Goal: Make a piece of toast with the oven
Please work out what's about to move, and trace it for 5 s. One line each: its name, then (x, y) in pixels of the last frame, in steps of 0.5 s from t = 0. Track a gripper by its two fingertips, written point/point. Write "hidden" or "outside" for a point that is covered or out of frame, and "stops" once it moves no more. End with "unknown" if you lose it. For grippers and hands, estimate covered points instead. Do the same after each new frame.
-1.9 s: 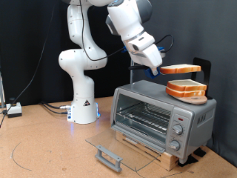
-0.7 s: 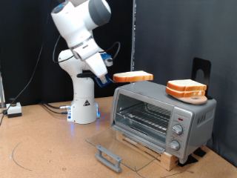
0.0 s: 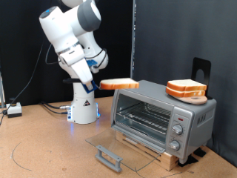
slice of bread: (119, 84) (109, 109) (114, 113) (121, 115) (133, 112) (139, 114) (139, 114) (136, 113) (138, 113) (146, 111) (152, 110)
black-handled fork with blue grip block: (91, 85) (81, 108) (88, 113) (96, 117) (109, 113) (117, 112) (115, 113) (104, 111) (105, 111) (116, 109) (124, 108)
gripper: (90, 89)/(88, 86) (80, 111)/(78, 107) (84, 121)/(81, 116) (96, 121)/(92, 117) (110, 117)/(105, 113) (118, 115)/(113, 112) (116, 116)/(109, 114) (104, 114)/(98, 112) (104, 114)/(98, 111) (118, 112)/(112, 109) (128, 111)/(122, 108)

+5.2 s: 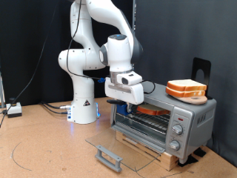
black-handled fork with blue grip block: (125, 108) (109, 111) (105, 108) (102, 102) (105, 87) (110, 84) (122, 79) (133, 74) (139, 75) (141, 80) (142, 82)
gripper: (127, 111)/(121, 109) (110, 115)/(105, 112) (99, 118)/(94, 115) (103, 104)/(99, 102) (105, 88)/(100, 87) (114, 85)/(108, 84) (129, 76)/(121, 76) (139, 72)/(131, 72) (143, 77)/(136, 76) (145, 82)/(138, 81) (152, 81)/(138, 80)

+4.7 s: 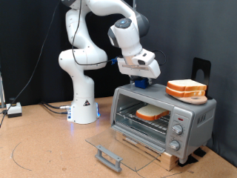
gripper: (147, 83)/(138, 81) (153, 75)/(138, 76) (151, 67)/(136, 69) (139, 72)/(126, 74) (121, 80)/(109, 81) (118, 83)/(110, 82) (117, 85)/(118, 82) (113, 87)/(117, 74) (107, 89)/(111, 73) (97, 91)/(106, 74) (79, 105)/(91, 88)

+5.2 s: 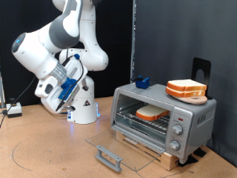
glass oven door with grey handle: (124, 149) (124, 149) (124, 149) (124, 149) (124, 149) (124, 149) (126, 139) (127, 130) (132, 123) (138, 117) (141, 115)
gripper: (75, 108)/(86, 91) (78, 109)/(88, 90) (77, 126)/(88, 108) (79, 132)/(89, 114) (79, 141)/(89, 123) (85, 145)/(93, 127) (93, 136)/(99, 117) (99, 118)/(100, 99) (105, 105)/(104, 86) (112, 97)/(112, 79) (114, 100)/(118, 82)

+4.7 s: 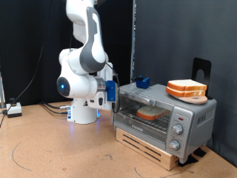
gripper: (116, 96)/(117, 78) (109, 105)/(115, 87) (98, 113)/(105, 95) (105, 112)/(111, 92) (115, 116)/(121, 96) (122, 112)/(123, 90) (128, 117)/(128, 94) (136, 131)/(137, 108) (149, 145)/(150, 122) (157, 154)/(158, 132) (164, 151)/(166, 130)

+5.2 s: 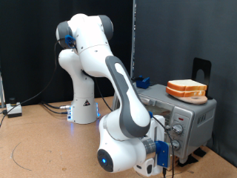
gripper: (167, 151)/(168, 130) (169, 152)/(170, 131) (170, 148)/(170, 138) (170, 147)/(170, 144) (171, 147)/(170, 145) (176, 141)/(176, 141) (174, 139)/(174, 139) (170, 146)/(169, 138) (171, 154)/(169, 134) (173, 156)/(171, 134) (173, 151)/(172, 139)

